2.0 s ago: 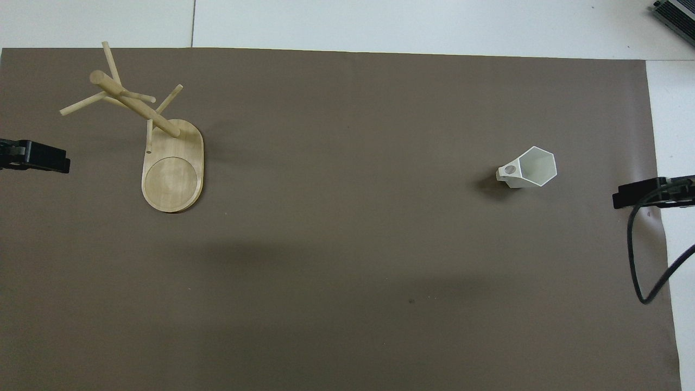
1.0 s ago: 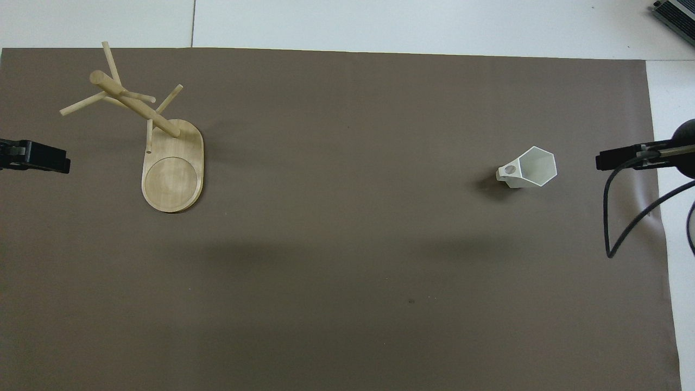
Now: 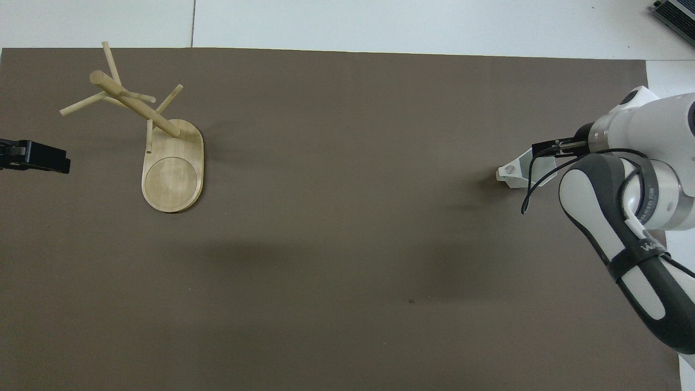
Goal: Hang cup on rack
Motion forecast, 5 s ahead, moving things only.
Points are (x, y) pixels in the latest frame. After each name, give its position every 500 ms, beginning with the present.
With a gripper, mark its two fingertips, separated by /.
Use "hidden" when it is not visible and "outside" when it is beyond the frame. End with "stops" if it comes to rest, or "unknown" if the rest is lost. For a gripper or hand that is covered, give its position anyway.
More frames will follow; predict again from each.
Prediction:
white hexagonal cup: (529, 168) (529, 168) (529, 168) (529, 168) (529, 168) (528, 168) (512, 164) (449, 161) (380, 171) (317, 175) (292, 178)
robot's left gripper: (62, 164)/outside (62, 164)/outside (62, 164)/outside (62, 164)/outside (62, 164)/outside (62, 164)/outside (62, 164)/outside (62, 164)/outside (62, 164)/outside (60, 168)/outside (87, 191)/(40, 169)
robot's right gripper: (577, 147)/(536, 150) (572, 161)/(533, 166) (576, 159)/(543, 163) (572, 162)/(541, 164) (562, 165)/(541, 165) (549, 165)/(548, 165) (529, 164)/(528, 164) (460, 158)/(458, 158) (371, 175)/(369, 175) (331, 172)/(330, 172) (310, 183)/(309, 183)

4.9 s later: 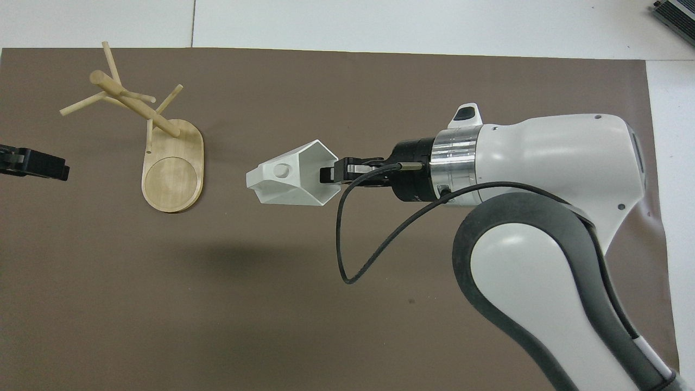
white hexagonal cup: (296, 176) (271, 188) (253, 195) (247, 194) (238, 192) (228, 193) stops
robot's left gripper: (78, 187)/(28, 166) (118, 206)/(85, 174) (139, 219)/(121, 175) (152, 231)/(143, 182) (184, 231)/(172, 181) (218, 233)/(207, 181) (219, 232)/(207, 178) (219, 231)/(208, 177) (220, 225)/(210, 174) (220, 219)/(212, 177) (220, 216)/(211, 174)
robot's right gripper: (314, 181)/(312, 181) (296, 191)/(295, 191) (285, 193)/(283, 192) (277, 194)/(276, 194) (273, 192)/(271, 192) (257, 194)/(255, 194) (257, 194)/(255, 194) (257, 194)/(255, 194) (257, 194)/(255, 194) (257, 194)/(255, 194) (264, 197)/(248, 194)

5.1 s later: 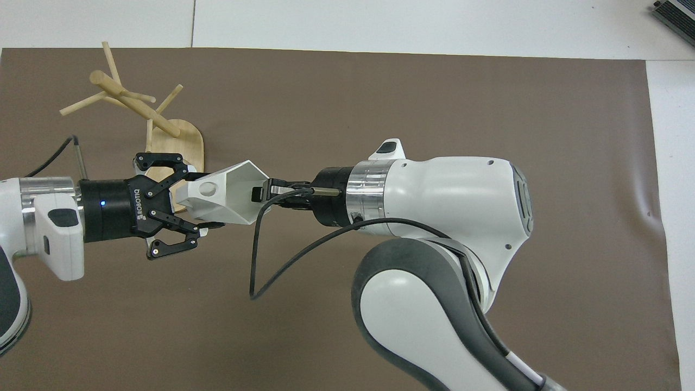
white hexagonal cup: (226, 194) (224, 188) (205, 166) (200, 143) (197, 132) (194, 125) (185, 114) (180, 108) (177, 104) (162, 98) (156, 98)
robot's left gripper: (219, 215)/(210, 173) (214, 207)/(203, 166) (199, 192)/(182, 156) (200, 169)/(177, 141) (200, 159)/(175, 135) (197, 147)/(171, 127) (194, 141)/(167, 124) (193, 137)/(165, 122) (192, 129)/(165, 119) (176, 124)/(148, 116) (173, 122)/(146, 118)
robot's right gripper: (270, 198)/(245, 194) (294, 190)/(252, 180) (394, 130)/(360, 113) (503, 121)/(460, 116) (579, 142)/(528, 143) (619, 161)/(565, 163) (650, 167)/(592, 166) (672, 178)/(614, 174) (687, 182)/(625, 179) stops

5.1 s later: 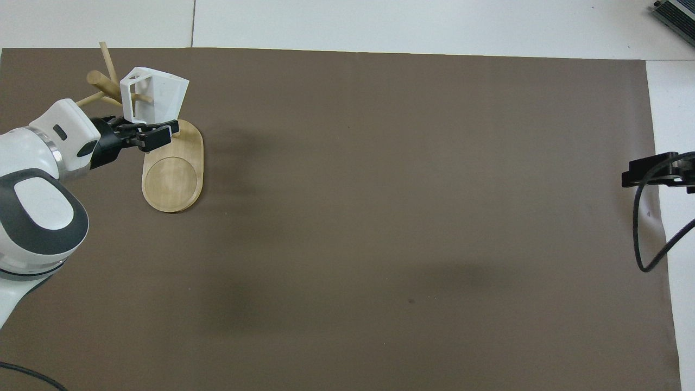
robot's left gripper: (173, 122)/(146, 118) (171, 122)/(144, 121) (171, 122)/(145, 123) (170, 125)/(135, 124) (140, 128)/(99, 124) (101, 151)/(50, 142) (62, 170)/(6, 159) (61, 180)/(5, 169) (61, 182)/(4, 170) (61, 181)/(4, 171) (57, 184)/outside

